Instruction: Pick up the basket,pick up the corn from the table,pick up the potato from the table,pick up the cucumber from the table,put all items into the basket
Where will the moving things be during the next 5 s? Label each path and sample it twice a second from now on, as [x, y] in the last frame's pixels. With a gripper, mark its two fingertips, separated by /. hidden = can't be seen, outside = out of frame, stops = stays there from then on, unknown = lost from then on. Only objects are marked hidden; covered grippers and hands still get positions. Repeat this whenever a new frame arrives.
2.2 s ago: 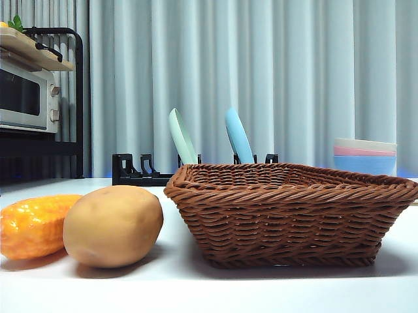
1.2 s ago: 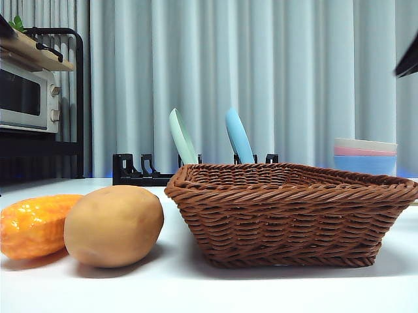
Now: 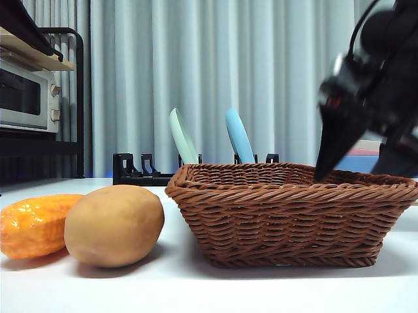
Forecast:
brown wicker basket: [291, 215] [305, 211] [320, 146] [313, 121] [308, 113] [297, 107] [263, 93] [232, 76] [231, 79] [262, 96] [294, 98]
orange-yellow corn cob: [43, 226] [43, 226] [43, 226] [42, 226] [32, 223] [47, 122] [108, 2] [150, 4] hidden [238, 95] hidden
left gripper: [53, 55]/[0, 70] [50, 60]/[0, 76] [59, 108]/[2, 127] [103, 186]/[52, 209] [89, 215]/[43, 220] [84, 210]/[36, 214] outside [195, 27]/[151, 24] [232, 29]/[181, 41] outside [99, 9]/[33, 26]
right gripper: [317, 180]/[361, 190] [333, 183]/[340, 186] [344, 118]/[351, 121] [335, 94]/[342, 97] [332, 86]/[339, 89] [323, 79]/[330, 82] [299, 65]/[306, 68] [282, 53]/[288, 56] [282, 54]/[288, 57] [304, 64]/[310, 67] [329, 70]/[335, 73]

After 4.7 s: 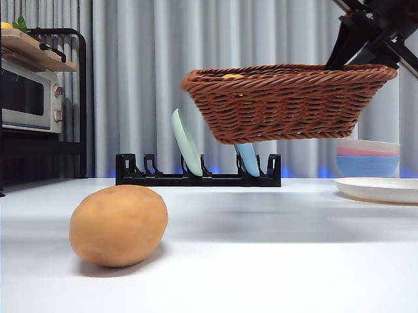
brown wicker basket: [289, 103] [299, 93] [301, 101] [302, 106] [302, 106] [302, 106] [273, 107] [226, 104] [223, 112] [233, 172] [239, 203]
orange-yellow corn cob: [238, 95] hidden hidden hidden hidden hidden hidden hidden hidden [189, 196] [190, 196]
tan potato: [118, 226] [118, 226] [118, 226] [118, 226] [118, 226] [73, 149] hidden [180, 1] hidden [219, 179] [222, 182]
left gripper: outside [99, 11]/[33, 28] [137, 113]/[63, 121] [164, 195]/[88, 199] [168, 234]/[96, 219] [128, 162]/[53, 147] outside [207, 9]/[163, 15] [236, 63]/[182, 69] outside outside
right gripper: [324, 72]/[330, 75] [333, 68]/[340, 71] [335, 74]/[342, 78] [336, 78]/[343, 82] [336, 78]/[343, 82] [336, 78]/[343, 82] [309, 78]/[316, 81] [270, 75]/[277, 78] [272, 85]/[279, 88] [278, 140]/[285, 143] [278, 160]/[302, 172]

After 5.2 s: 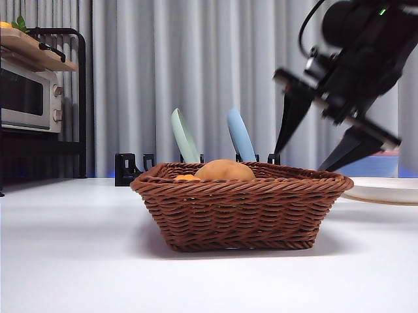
right gripper: [275, 155]/[314, 175] [314, 59]/[348, 73] outside outside outside outside outside outside outside outside outside

